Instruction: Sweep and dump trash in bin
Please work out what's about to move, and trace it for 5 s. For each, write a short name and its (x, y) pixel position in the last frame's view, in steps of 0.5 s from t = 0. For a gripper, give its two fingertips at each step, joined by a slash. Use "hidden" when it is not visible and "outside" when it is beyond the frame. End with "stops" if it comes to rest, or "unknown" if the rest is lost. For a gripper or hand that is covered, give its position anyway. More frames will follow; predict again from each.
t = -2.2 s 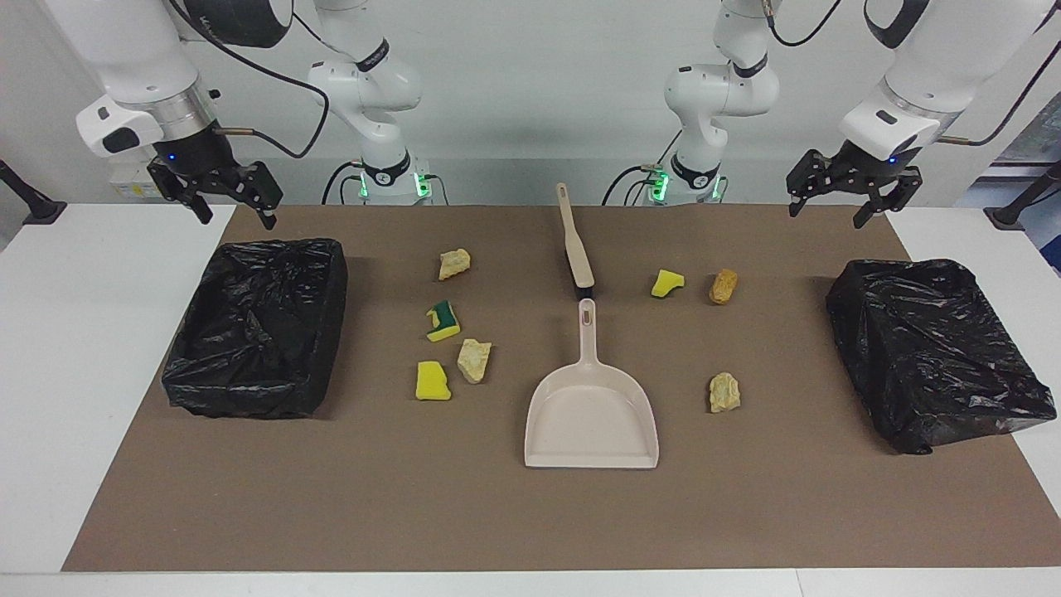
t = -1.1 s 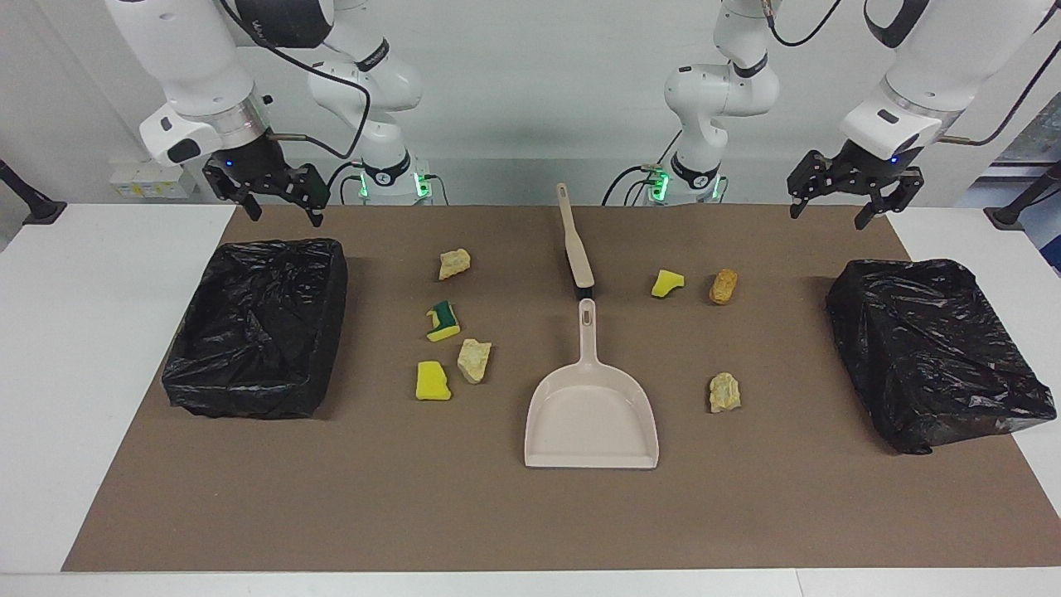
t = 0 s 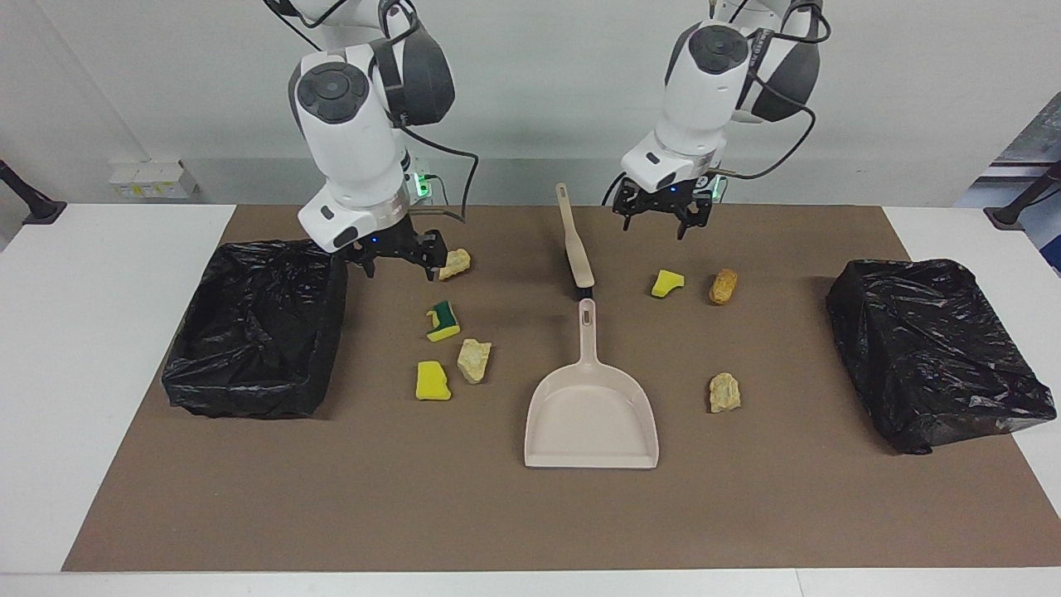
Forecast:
beige hand brush: (575, 242) (575, 242) (575, 242) (575, 242) (575, 242) (572, 246) (571, 249) (600, 254) (690, 275) (748, 285) (755, 287)
robot's left gripper: (628, 227)/(678, 235) (572, 208)/(615, 215) (542, 200)/(580, 205) (539, 199)/(576, 203) (538, 197)/(575, 200) (555, 207)/(569, 208) (565, 209)/(576, 209) (596, 205)/(608, 204) (657, 230)/(669, 226) (714, 244)/(725, 238) (731, 238)/(744, 235)
robot's right gripper: (374, 273)/(429, 276) (412, 283)/(463, 289) (415, 272)/(465, 277) (413, 267)/(464, 269) (412, 268)/(463, 268) (412, 269)/(463, 267) (412, 269)/(463, 267) (412, 269)/(463, 267) (412, 268)/(463, 267) (422, 274)/(473, 271) (477, 288)/(526, 286)

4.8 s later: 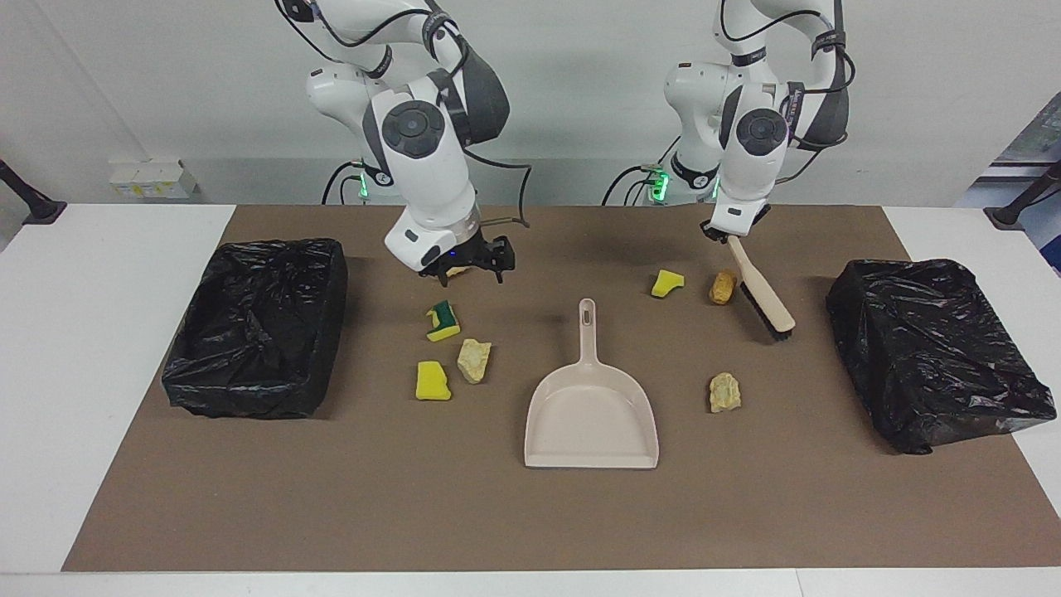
beige hand brush: (761, 287) (743, 289) (722, 285) (728, 295) (764, 330) (788, 383) (761, 378) (721, 316) (727, 283) (744, 265) (755, 262)
beige dustpan: (590, 401) (590, 401) (590, 401) (590, 401) (587, 403) (574, 412) (556, 414) (540, 408) (523, 388) (515, 354) (518, 320)
orange-brown bread piece: (723, 285) (719, 284) (702, 282) stops
pale bread chunk: (724, 393) (724, 393) (724, 393) (724, 393) (724, 393) (724, 393) (719, 386) (671, 326) (663, 308) stops
robot's left gripper: (724, 240)/(736, 236) (732, 236)/(745, 236) (727, 235)/(739, 237) (737, 239)/(751, 242) (779, 270)/(793, 274) (811, 333)/(826, 339) (792, 329)/(805, 337) (756, 269)/(766, 277) (758, 234)/(769, 242) (752, 209)/(765, 212) (744, 207)/(757, 207)
robot's right gripper: (451, 284)/(502, 280) (514, 299)/(562, 302) (552, 321)/(598, 327) (569, 328)/(597, 331) (569, 332)/(593, 332) (559, 340)/(575, 341) (520, 337)/(536, 333) (466, 347)/(478, 336) (443, 356)/(451, 341) (442, 346)/(445, 331) (453, 313)/(453, 299)

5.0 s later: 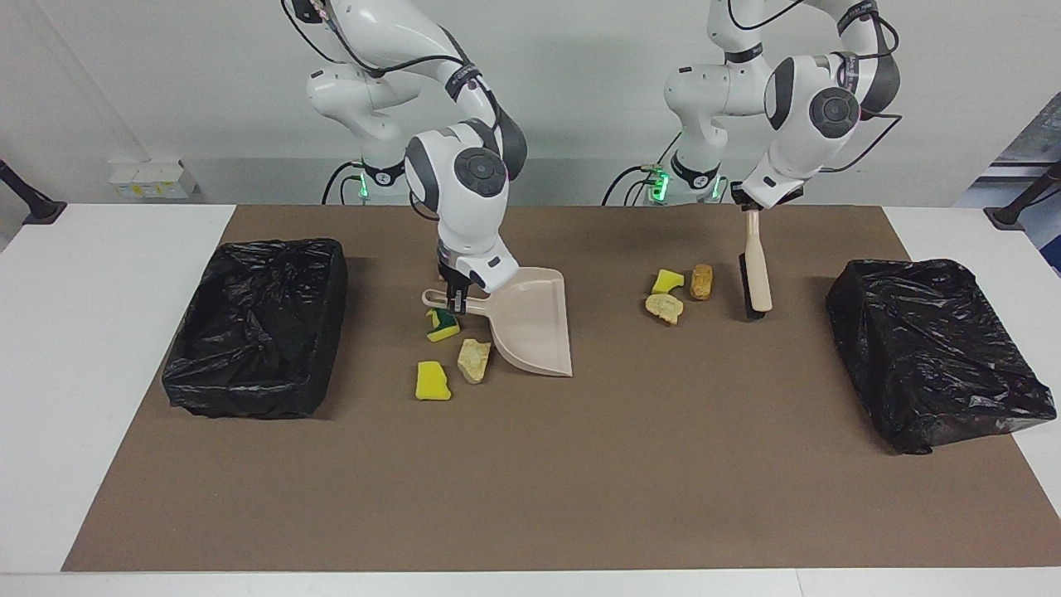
beige hand brush: (756, 262) (739, 265) (705, 278) (645, 296) (587, 282) (566, 271) (586, 264) (594, 251) (575, 235) stops
beige dustpan: (517, 320) (523, 311) (524, 310) (524, 310) (524, 310) (528, 311) (524, 316) (503, 309) (471, 299) (422, 303) (338, 296)
small yellow sponge piece: (666, 284) (666, 284) (657, 285) (597, 292) (568, 292) (548, 294) (559, 301) (538, 294) (506, 284) (464, 290) (383, 281)
orange-brown bread piece: (701, 282) (701, 282) (685, 287) (625, 302) (564, 317) (524, 331) (519, 335) (500, 329) (466, 319) (415, 325) (324, 316)
pale bread chunk: (663, 307) (663, 307) (663, 308) (612, 325) (572, 342) (558, 342) (554, 346) (536, 339) (504, 331) (458, 338) (370, 331)
robot's left gripper: (745, 208)/(757, 207) (722, 213)/(734, 212) (679, 234)/(690, 231) (626, 255)/(637, 254) (576, 238)/(588, 239) (565, 223)/(577, 225) (581, 212)/(593, 214) (582, 201)/(594, 201) (564, 190)/(575, 190) stops
robot's right gripper: (453, 313)/(453, 300) (460, 308)/(460, 295) (460, 308)/(460, 295) (460, 308)/(460, 295) (460, 307)/(461, 293) (464, 308)/(466, 295) (457, 313)/(459, 300) (435, 310)/(436, 296) (400, 299)/(402, 285) (349, 300)/(352, 286) (244, 287)/(250, 271)

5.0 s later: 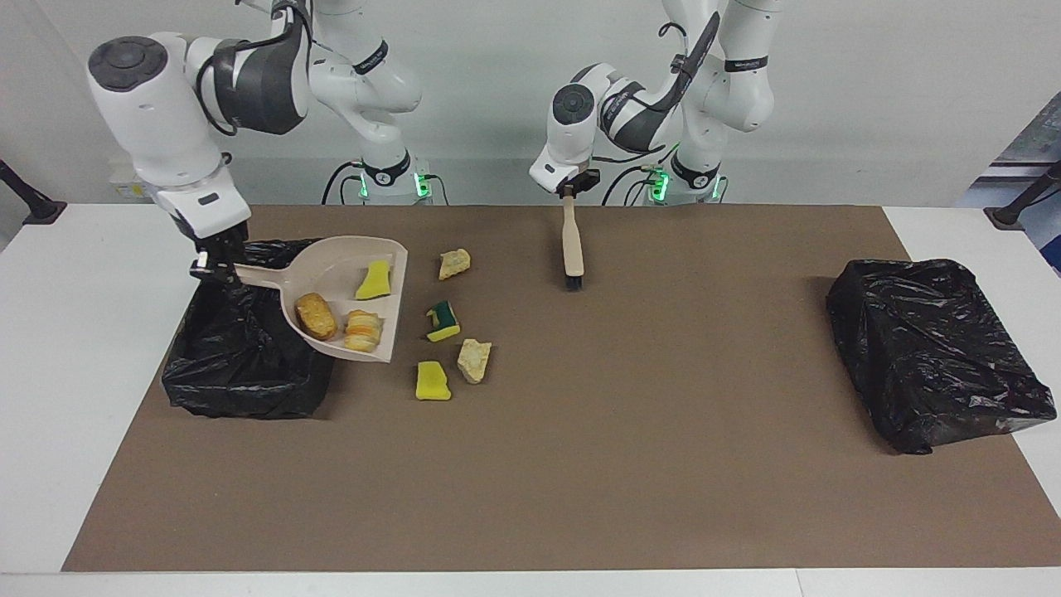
beige dustpan: (330, 295) (231, 287) (195, 280) (197, 278) (191, 278) (175, 277) (220, 288) (279, 302) (337, 321) (403, 344) (487, 363)
small yellow sponge piece: (375, 280) (273, 270) (243, 272) (243, 272) (247, 279) (261, 297) hidden hidden hidden (265, 302) (265, 302)
orange-brown bread piece: (315, 315) (208, 300) (193, 299) (244, 324) (268, 336) (267, 335) hidden hidden hidden (267, 335) (267, 335)
pale bread chunk: (361, 330) (253, 318) (226, 318) (272, 335) (293, 342) (293, 342) hidden hidden hidden (293, 342) (293, 342)
robot's left gripper: (560, 197)/(571, 196) (552, 204)/(577, 202) (561, 227)/(603, 228) (662, 248)/(715, 257) (749, 244)/(808, 253) (744, 238)/(802, 247) (758, 230)/(816, 238) (758, 229)/(816, 236) (759, 226)/(819, 233) (761, 226)/(820, 233) (769, 227)/(828, 234)
robot's right gripper: (233, 285)/(239, 270) (127, 262)/(136, 248) (98, 251)/(106, 236) (105, 248)/(112, 233) (109, 245)/(115, 229) (93, 239)/(99, 221) (120, 232)/(129, 217) (189, 235)/(204, 224) (265, 244)/(283, 236) (360, 268)/(378, 264) (463, 290)/(479, 288)

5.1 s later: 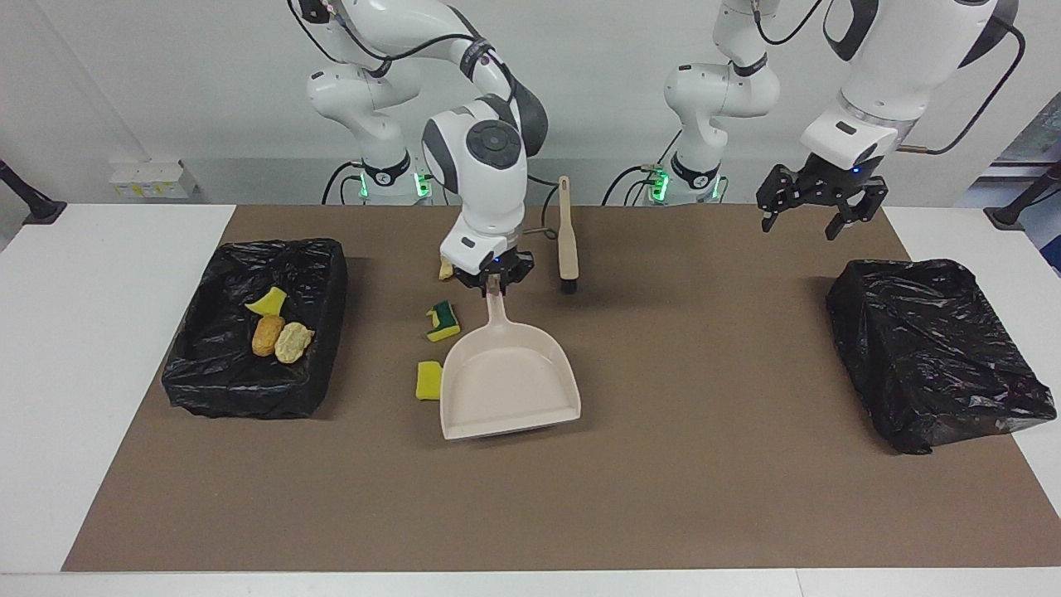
beige dustpan: (507, 368) (557, 388) (578, 390) stops
robot's left gripper: (770, 227)/(829, 234) (772, 226)/(831, 233) (773, 226)/(833, 233) (775, 225)/(835, 232) (779, 224)/(839, 231) (775, 223)/(836, 230) (775, 223)/(836, 230) (777, 223)/(837, 229) (741, 230)/(801, 240) (638, 246)/(689, 262) (576, 252)/(621, 263)
robot's right gripper: (485, 294)/(501, 293) (541, 317)/(556, 317) (566, 322)/(582, 322) (526, 315)/(576, 316) (431, 307)/(486, 303) (348, 302)/(407, 296) (252, 291)/(314, 288) (190, 258)/(251, 259) (227, 228)/(288, 226) (234, 227)/(295, 224) (225, 226)/(286, 225)

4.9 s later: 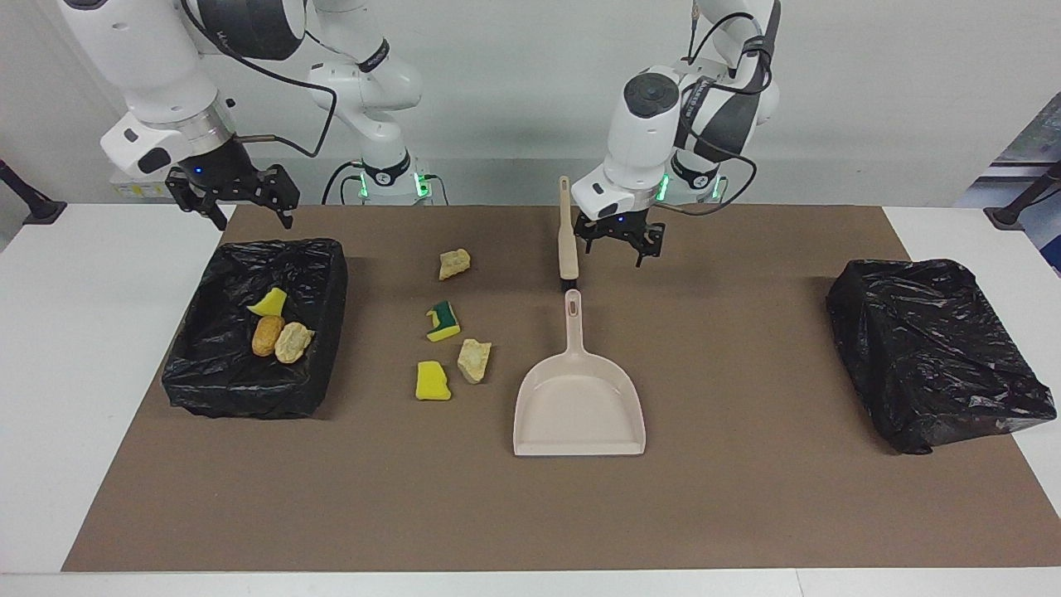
beige dustpan: (579, 390) (579, 390) (579, 390) (574, 391) (563, 398) (590, 393) (627, 379) (654, 370) (676, 367) (686, 364) (685, 363)
robot's left gripper: (589, 252)/(635, 263) (561, 285)/(606, 295) (556, 320)/(600, 329) (566, 328)/(587, 333) (573, 330)/(589, 334) (628, 330)/(643, 339) (687, 323)/(698, 336) (725, 329)/(733, 343) (741, 330)/(747, 345) stops

